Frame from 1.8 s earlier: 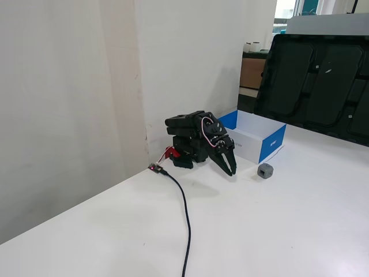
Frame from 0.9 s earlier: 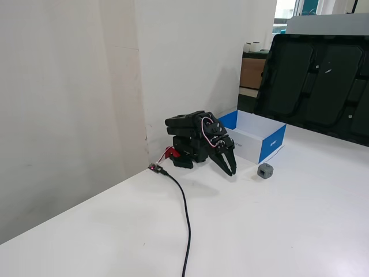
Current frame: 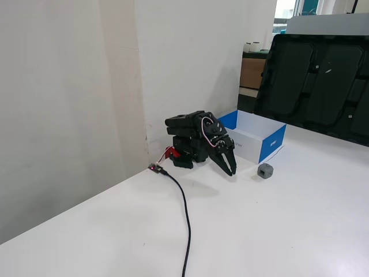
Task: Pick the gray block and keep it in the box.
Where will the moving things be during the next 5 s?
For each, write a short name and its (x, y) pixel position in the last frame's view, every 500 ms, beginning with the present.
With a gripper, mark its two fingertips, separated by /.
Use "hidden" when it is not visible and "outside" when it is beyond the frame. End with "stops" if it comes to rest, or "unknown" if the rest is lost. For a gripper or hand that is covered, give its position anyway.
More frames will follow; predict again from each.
gripper: (232, 176)/(232, 176) (234, 175)/(234, 175) (234, 168)/(234, 168) (241, 155)/(241, 155) (249, 159)/(249, 159) (258, 151)/(270, 151) (260, 152)/(277, 156) (260, 157)/(278, 164) (260, 165)/(277, 174) (260, 171)/(275, 179) (262, 172)/(272, 178)

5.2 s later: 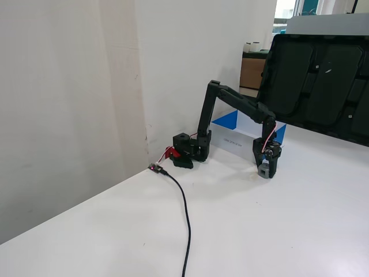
gray block: (265, 170) (272, 160) (279, 132) (268, 125) (261, 138) hidden hidden hidden hidden hidden hidden
gripper: (262, 172)/(269, 176) (267, 167)/(275, 171) (278, 134)/(288, 133) (261, 119)/(269, 116) (251, 115)/(264, 110) (261, 123)/(264, 123) (269, 144)/(269, 144) (253, 168)/(253, 168) (245, 171)/(245, 171) (238, 174)/(238, 174) (234, 175)/(234, 175)

